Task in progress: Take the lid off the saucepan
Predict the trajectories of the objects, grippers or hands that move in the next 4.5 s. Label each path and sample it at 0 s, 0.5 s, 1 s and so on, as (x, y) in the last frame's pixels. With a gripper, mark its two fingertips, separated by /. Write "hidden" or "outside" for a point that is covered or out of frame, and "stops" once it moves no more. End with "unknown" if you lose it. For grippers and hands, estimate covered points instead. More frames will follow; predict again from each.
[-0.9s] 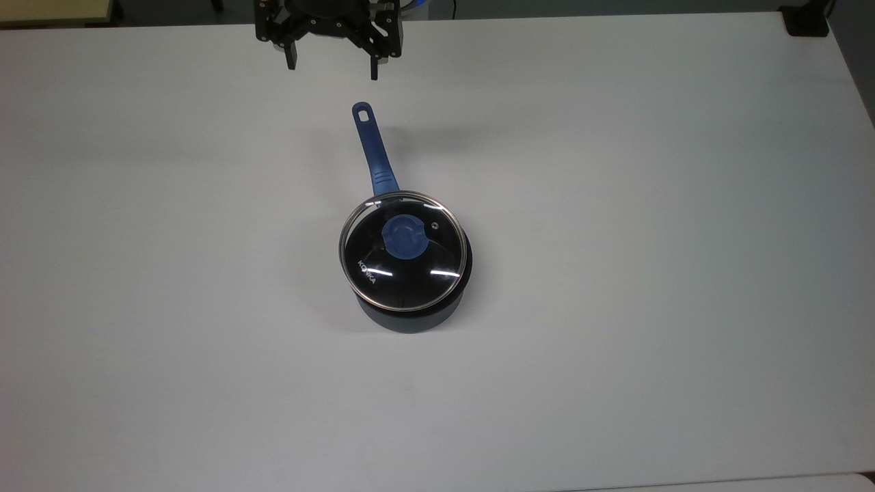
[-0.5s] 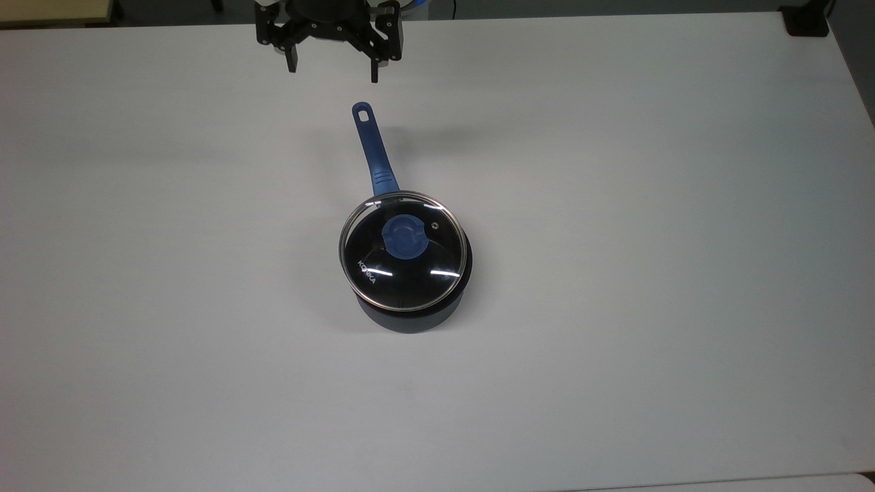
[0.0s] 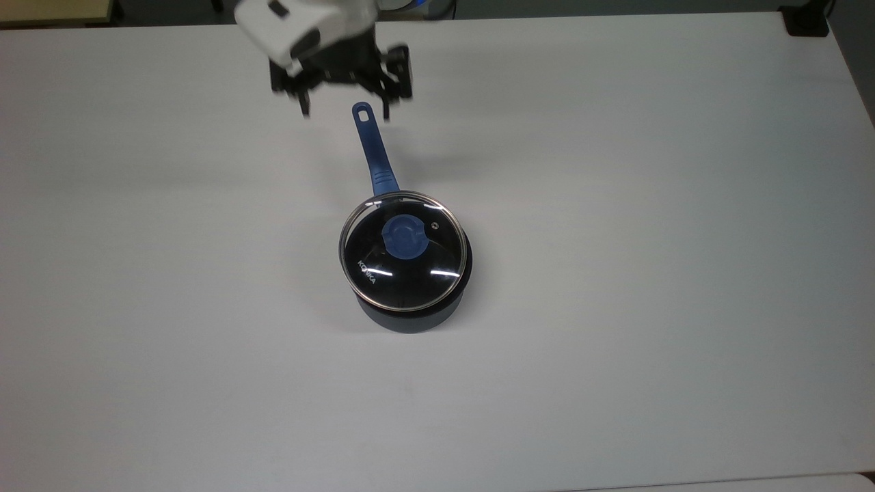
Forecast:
glass lid with blue knob: (403, 250) (403, 250) (403, 250) (411, 250) (397, 233) (321, 198) (269, 177) (276, 179) stops
robot gripper: (306, 115)/(387, 119) (356, 210)/(433, 209) (367, 244)/(444, 242) (382, 249)/(440, 244) (370, 230)/(422, 226) (289, 195)/(342, 192) (238, 176)/(286, 174) (248, 177)/(292, 175) (232, 171)/(293, 168) (221, 167)/(293, 164)

